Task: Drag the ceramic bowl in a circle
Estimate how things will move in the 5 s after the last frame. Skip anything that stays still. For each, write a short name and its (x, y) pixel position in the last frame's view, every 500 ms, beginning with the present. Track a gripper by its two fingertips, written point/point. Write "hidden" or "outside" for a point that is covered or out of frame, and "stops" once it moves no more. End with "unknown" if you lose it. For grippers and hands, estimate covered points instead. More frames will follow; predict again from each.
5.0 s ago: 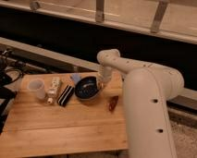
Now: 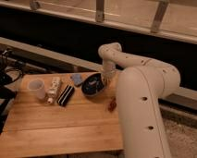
robot's right gripper: (105, 87)/(106, 87) (104, 86)/(105, 87) (102, 87)/(103, 87) (101, 88)/(102, 88) (99, 88)/(100, 88) (105, 87)/(106, 87) (113, 85)/(114, 85) (108, 84)/(110, 84) (108, 85)/(109, 86) (107, 85)/(108, 85) (106, 86)/(107, 87)

